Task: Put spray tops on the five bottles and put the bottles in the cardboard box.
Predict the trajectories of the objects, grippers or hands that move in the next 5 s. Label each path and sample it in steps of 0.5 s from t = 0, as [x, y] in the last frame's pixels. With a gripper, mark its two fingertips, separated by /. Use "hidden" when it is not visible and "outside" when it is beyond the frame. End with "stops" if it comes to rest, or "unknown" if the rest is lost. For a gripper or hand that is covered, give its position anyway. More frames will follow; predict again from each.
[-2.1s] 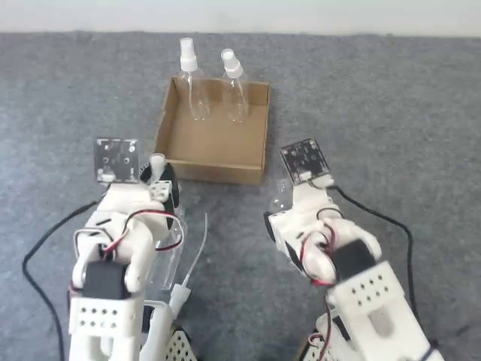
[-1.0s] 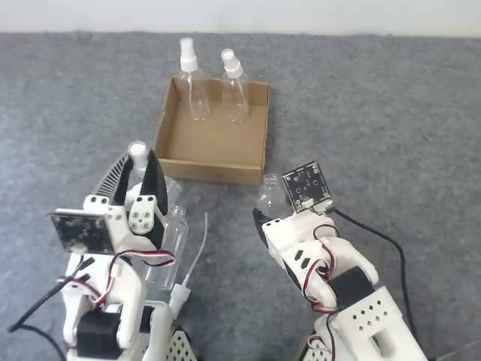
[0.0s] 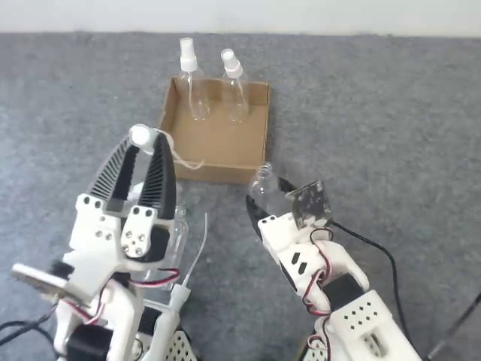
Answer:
white spray top with tube: [150, 142] [176, 150] [171, 146] [198, 149] [180, 147] [189, 152] [198, 154] [209, 155] [216, 159] [226, 164] [233, 168]
clear plastic bottle: [268, 196] [259, 191] [256, 190] [249, 196] [249, 196] [249, 196] [249, 196] [249, 196] [249, 196] [253, 196] [259, 197]
left gripper: [132, 134]/[162, 133] [158, 141]/[188, 143] [152, 138]/[183, 139] [183, 139]/[211, 142] [162, 139]/[191, 140] [172, 142]/[201, 146] [181, 145]/[209, 148] [194, 146]/[219, 149] [203, 149]/[226, 151] [213, 154]/[235, 158] [220, 159]/[241, 162]
right gripper: [247, 195]/[279, 178] [236, 190]/[265, 165] [236, 192]/[264, 166] [228, 198]/[254, 171] [228, 198]/[254, 171] [227, 201]/[250, 171] [227, 201]/[250, 171] [227, 202]/[250, 171] [227, 202]/[250, 171] [231, 201]/[254, 170] [238, 202]/[262, 168]

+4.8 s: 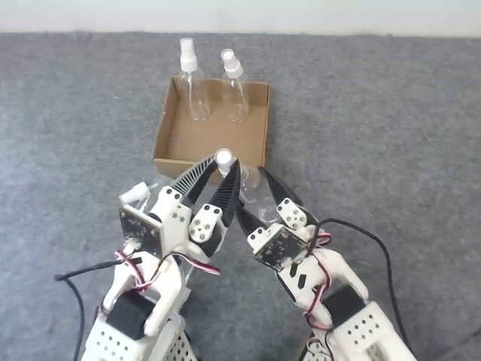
white spray top with tube: [229, 166] [238, 171] [238, 172] [240, 171] [242, 169] [242, 168] [244, 166] [243, 161] [241, 163] [249, 161] [253, 158]
clear plastic bottle: [257, 196] [262, 199] [262, 199] [262, 199] [261, 198] [261, 198] [259, 197] [254, 193] [254, 192] [260, 188] [260, 186]
left gripper: [216, 156]/[238, 159] [225, 162]/[247, 166] [226, 162]/[248, 166] [228, 167]/[252, 175] [217, 163]/[243, 171] [196, 153]/[224, 158] [168, 146]/[197, 147] [174, 141]/[201, 141] [207, 152]/[228, 163] [217, 156]/[238, 167] [154, 142]/[174, 141]
right gripper: [236, 199]/[260, 167] [240, 208]/[264, 171] [240, 206]/[264, 169] [240, 205]/[264, 169] [239, 201]/[265, 169] [238, 197]/[266, 169] [238, 196]/[268, 169] [232, 190]/[263, 162] [230, 193]/[261, 164] [238, 190]/[271, 162] [240, 186]/[272, 160]

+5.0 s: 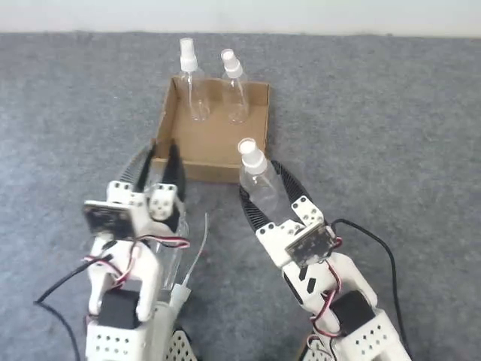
white spray top with tube: [253, 158] [282, 147] [282, 143] [271, 131] [244, 107] [217, 82] [197, 70] [188, 77] [177, 86] [172, 88] [168, 87]
clear plastic bottle: [260, 186] [283, 178] [281, 173] [270, 161] [247, 140] [223, 118] [206, 107] [197, 110] [187, 117] [182, 118] [179, 117]
left gripper: [154, 142]/[174, 141] [80, 155]/[98, 148] [79, 157]/[96, 150] stops
right gripper: [240, 186]/[272, 160] [259, 172]/[296, 153] [257, 168]/[296, 147] [247, 157]/[286, 136] [225, 137]/[261, 118] [203, 118]/[236, 101] [186, 107]/[218, 90] [178, 109]/[207, 90] [168, 115]/[195, 95] [163, 115]/[190, 95] [160, 113]/[186, 92]

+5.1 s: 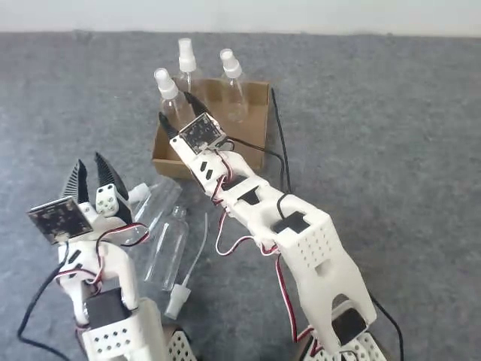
left gripper: [79, 159]/[95, 152] [80, 159]/[97, 152] [80, 159]/[97, 152] [80, 159]/[97, 152] [80, 159]/[97, 152] [80, 159]/[97, 152] [71, 162]/[89, 154] [64, 165]/[81, 156] [58, 166]/[75, 157] [53, 167]/[70, 157] [38, 173]/[53, 161]
right gripper: [159, 112]/[185, 92] [160, 111]/[186, 92] [162, 112]/[187, 91] [163, 112]/[189, 91] [165, 114]/[200, 91] [167, 126]/[201, 103] [175, 135]/[208, 110] [180, 146]/[212, 119] [173, 165]/[204, 142] [166, 183]/[197, 164] [161, 201]/[194, 189]

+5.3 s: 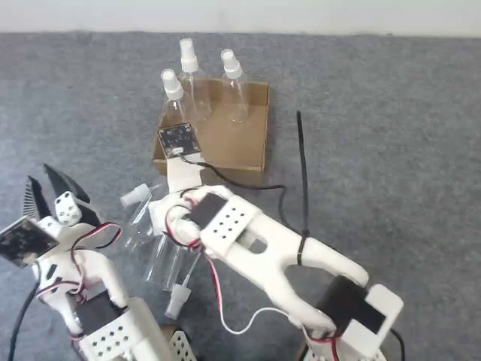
clear plastic bottle: [168, 250] [168, 250] [167, 248] [171, 243] [181, 238] [187, 236] [194, 233] [202, 233] [213, 238] [224, 242] [226, 242]
left gripper: [29, 176]/[44, 164] [29, 176]/[44, 164] [31, 177]/[46, 165] [31, 177]/[46, 165] [31, 177]/[46, 165] [33, 176]/[48, 165] [35, 176]/[50, 165] [36, 176]/[52, 164] [37, 176]/[54, 163] stops
right gripper: [158, 212]/[192, 205] [152, 234]/[188, 232] [151, 241]/[187, 243] [155, 243]/[189, 242] [165, 244]/[197, 237] [171, 244]/[202, 233] [178, 245]/[208, 229] [187, 247]/[216, 228] [199, 251]/[226, 231] [211, 255]/[236, 233] [214, 256]/[238, 233]

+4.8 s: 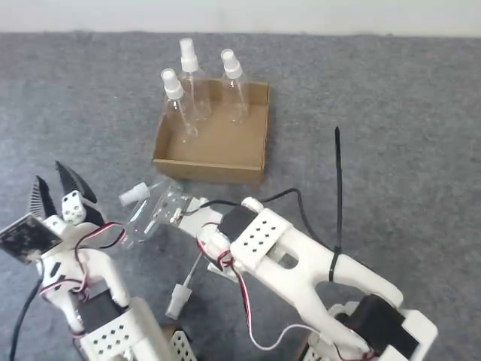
clear plastic bottle: [230, 245] [220, 237] [219, 238] [222, 236] [231, 232] [244, 227] [255, 218] [265, 202] stops
left gripper: [38, 176]/[56, 160] [38, 176]/[56, 160] [38, 176]/[56, 160] [38, 176]/[56, 160] [38, 176]/[56, 160] [39, 175]/[58, 160] [43, 173]/[63, 159] [47, 172]/[66, 159] [71, 171]/[92, 160] [91, 173]/[113, 165] [100, 173]/[124, 168]
right gripper: [218, 258]/[242, 235] [207, 253]/[233, 230] [207, 253]/[233, 231] [210, 251]/[236, 228] [217, 246]/[244, 223] [226, 236]/[255, 214] [233, 220]/[265, 199] [243, 198]/[277, 179] [245, 195]/[279, 174] stops

